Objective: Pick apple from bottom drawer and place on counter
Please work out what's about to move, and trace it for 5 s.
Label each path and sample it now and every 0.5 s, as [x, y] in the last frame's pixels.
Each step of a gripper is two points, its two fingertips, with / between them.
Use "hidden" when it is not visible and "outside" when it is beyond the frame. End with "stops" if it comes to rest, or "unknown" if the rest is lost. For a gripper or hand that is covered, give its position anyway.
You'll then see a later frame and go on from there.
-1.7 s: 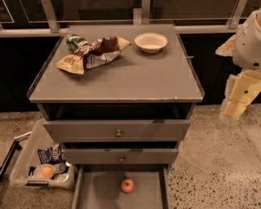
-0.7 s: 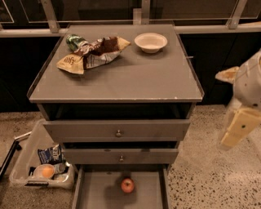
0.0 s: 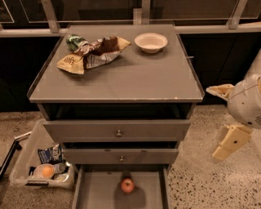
robot gripper with yellow fingers: [206, 90]/[215, 160] [205, 91]/[213, 161] [191, 102]/[198, 170] [174, 118]/[179, 182] [170, 126]/[172, 187] [169, 131]/[168, 188] [167, 133]/[164, 190] [164, 138]/[159, 192] [160, 142]/[154, 195] [156, 148]/[149, 197] [153, 154]/[145, 201]

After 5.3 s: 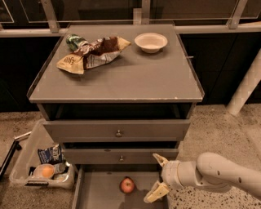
robot gripper with yellow fingers: [153, 154]/[145, 201] [151, 160]/[143, 205] [150, 164]/[142, 207] [152, 167]/[142, 207] [154, 170]/[143, 207] [151, 170]/[140, 207] [146, 167]/[135, 205] [143, 166]/[132, 202] [140, 166]/[130, 200] [137, 166]/[128, 201] [134, 168]/[126, 203]

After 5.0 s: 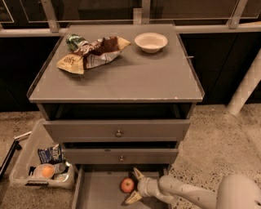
red apple: [128, 186] [128, 186] [128, 186] [128, 186] [128, 186] [127, 186] [127, 186] [128, 187] [132, 189] [140, 187] [148, 182]
robot gripper with yellow fingers: [134, 168]/[126, 203] [131, 171]/[124, 206] [129, 171]/[122, 205] [129, 172]/[122, 202] [128, 173]/[121, 199] [125, 177]/[121, 193] [125, 177]/[122, 193] [126, 178]/[123, 195] [130, 179]/[127, 196] [138, 177]/[135, 195] [145, 171]/[143, 191]

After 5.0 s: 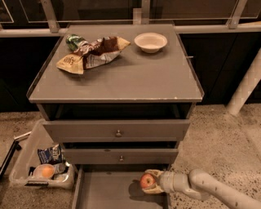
red apple: [148, 182] [156, 174] [160, 171] [162, 169] [164, 167] [164, 165] [162, 161] [162, 146] [164, 131] [165, 132] [162, 123]
robot gripper with yellow fingers: [145, 171]/[143, 191] [152, 163]/[150, 184] [156, 159]/[154, 181] [157, 157]/[156, 180] [159, 155]/[159, 179] [157, 152]/[160, 179] [154, 147]/[159, 176] [153, 132]/[158, 161] [156, 116]/[158, 144] [158, 118]/[159, 145] [154, 108]/[157, 137]

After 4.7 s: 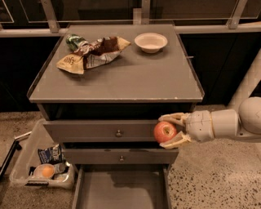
red apple: [166, 133] [161, 118] [156, 89] [156, 88] [154, 80] [151, 69] [149, 58] [146, 59] [146, 62] [142, 66] [141, 67]
robot gripper with yellow fingers: [159, 119]/[160, 145] [152, 103]/[155, 132] [146, 74]/[151, 105] [146, 72]/[150, 103] [146, 64]/[147, 93] [146, 53]/[144, 80] [146, 42]/[140, 67] [144, 44]/[136, 66] [144, 48]/[136, 67] [141, 53]/[133, 70] [139, 54]/[132, 71]

